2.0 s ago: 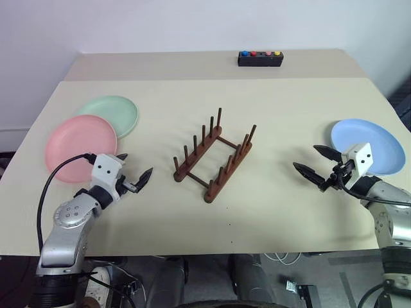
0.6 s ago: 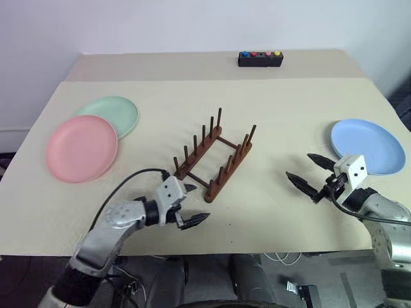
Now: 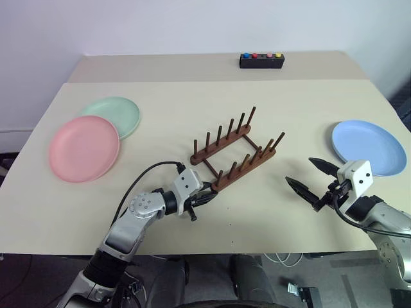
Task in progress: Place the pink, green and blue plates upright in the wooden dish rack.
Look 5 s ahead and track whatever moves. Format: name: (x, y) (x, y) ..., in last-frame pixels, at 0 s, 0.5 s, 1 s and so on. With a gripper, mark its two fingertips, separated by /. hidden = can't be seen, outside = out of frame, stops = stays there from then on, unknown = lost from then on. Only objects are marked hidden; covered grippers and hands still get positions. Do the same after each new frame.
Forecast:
wooden dish rack: (235, 151) (242, 158) (265, 160) (265, 160) (265, 160) (265, 158) (265, 150) (264, 146) stops
left gripper: (213, 184)/(218, 193) (211, 185)/(215, 195) (226, 180)/(229, 191) (217, 171)/(222, 191) (219, 184)/(222, 196) (232, 195)/(233, 197) (227, 173)/(228, 176) (225, 171)/(227, 174) (223, 171)/(225, 173) (128, 130)/(151, 142) (45, 142)/(49, 137)
right gripper: (308, 158)/(285, 177) (303, 178)/(283, 197) (306, 187)/(286, 205) (302, 185)/(289, 197) (299, 188)/(296, 191) (301, 185)/(299, 188) (297, 177)/(295, 179) (296, 172)/(294, 175) (296, 169)/(294, 171) (270, 185)/(270, 187) (258, 178)/(257, 180)

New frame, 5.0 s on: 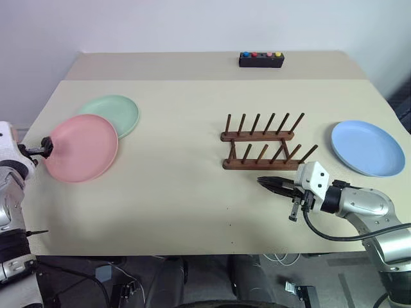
pink plate: (82, 149) (82, 146) (99, 143) (130, 109) (178, 85) (226, 61) (231, 58) (270, 35) (306, 79) (315, 95) (318, 98)
left gripper: (45, 142)/(49, 137) (55, 158)/(58, 155) (61, 144)/(64, 142) (85, 105)/(88, 104) (130, 76)/(133, 75) (174, 46)/(178, 46) (173, 40)/(186, 39) (69, 19)/(110, 3) (172, 144)/(192, 164) (180, 154)/(198, 176) (182, 155)/(200, 177)
right gripper: (258, 178)/(257, 180) (256, 176)/(255, 178) (257, 170)/(257, 173) (249, 151)/(249, 156) (236, 129)/(237, 139) (223, 106)/(225, 122) (220, 107)/(222, 114) (248, 79)/(247, 85) (307, 98)/(302, 99) (320, 102)/(314, 105) (325, 105)/(319, 107)

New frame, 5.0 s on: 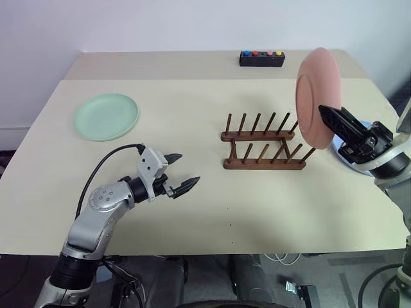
pink plate: (318, 98) (313, 105) (313, 107) (310, 125) stops
green plate: (105, 118) (105, 118) (105, 118) (105, 118) (105, 118) (105, 118) (106, 116) (122, 104) (177, 52) (225, 53) (225, 55)
left gripper: (182, 155)/(200, 177) (182, 155)/(200, 178) (182, 155)/(200, 178) (182, 156)/(200, 178) (166, 144)/(187, 162) (74, 122)/(97, 117) (79, 129)/(86, 127) (87, 106)/(90, 104) (131, 42)/(135, 41) (177, 36)/(181, 34) (162, 36)/(173, 32)
right gripper: (325, 105)/(319, 107) (322, 110)/(315, 111) (323, 110)/(317, 112) (334, 113)/(313, 119) (383, 73)/(355, 83) (260, 108)/(245, 149) (242, 122)/(230, 160) (241, 122)/(228, 159) (232, 95)/(218, 132) (221, 93)/(214, 123) (217, 108)/(219, 114)

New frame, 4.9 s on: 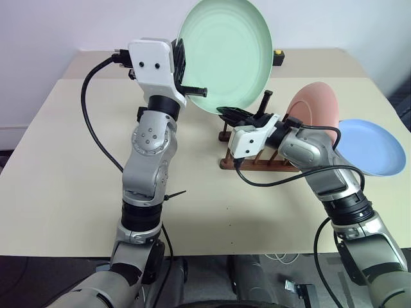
green plate: (224, 55) (228, 55) (259, 40) (267, 73) (270, 93) (272, 105) (274, 118) (276, 121) stops
blue plate: (368, 147) (368, 147) (368, 147) (368, 147) (368, 147) (368, 147) (368, 147) (368, 147) (368, 147) (368, 147) (377, 143)
left gripper: (178, 40)/(182, 38) (98, 23)/(137, 5) (146, 111)/(173, 126) (167, 139)/(188, 158) (176, 150)/(194, 172) (177, 149)/(195, 171) (178, 148)/(196, 170) (179, 148)/(197, 170) (180, 148)/(198, 169) (182, 149)/(200, 170) (182, 150)/(200, 171)
right gripper: (216, 108)/(218, 114) (220, 106)/(222, 112) (254, 86)/(249, 89) (268, 98)/(262, 100) (275, 104)/(268, 107) (281, 105)/(269, 110) (286, 107)/(270, 113) (319, 104)/(303, 110) (362, 100)/(357, 102) (369, 148)/(349, 161) (357, 161)/(349, 167)

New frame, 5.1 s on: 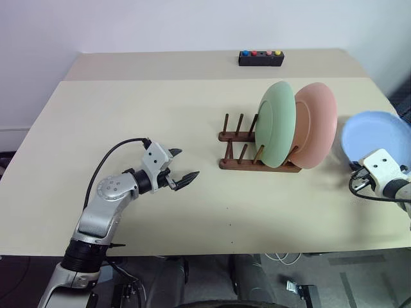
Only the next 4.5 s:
blue plate: (379, 142) (401, 37) (303, 43) (237, 71) (238, 96) (239, 114) (240, 123) stops
left gripper: (182, 150)/(200, 171) (184, 150)/(200, 170) (173, 143)/(192, 163) (167, 141)/(186, 162) (166, 144)/(185, 163) (166, 143)/(185, 163) (166, 143)/(185, 163) (170, 144)/(188, 164) (166, 143)/(186, 159) (153, 150)/(174, 164)
right gripper: (354, 162)/(350, 164) (372, 73)/(367, 75) (298, 68)/(291, 71) (244, 85)/(238, 88) (245, 97)/(239, 100) (248, 98)/(238, 103) (253, 91)/(234, 107) (336, 60)/(305, 88) (357, 150)/(329, 159) (353, 157)/(327, 165)

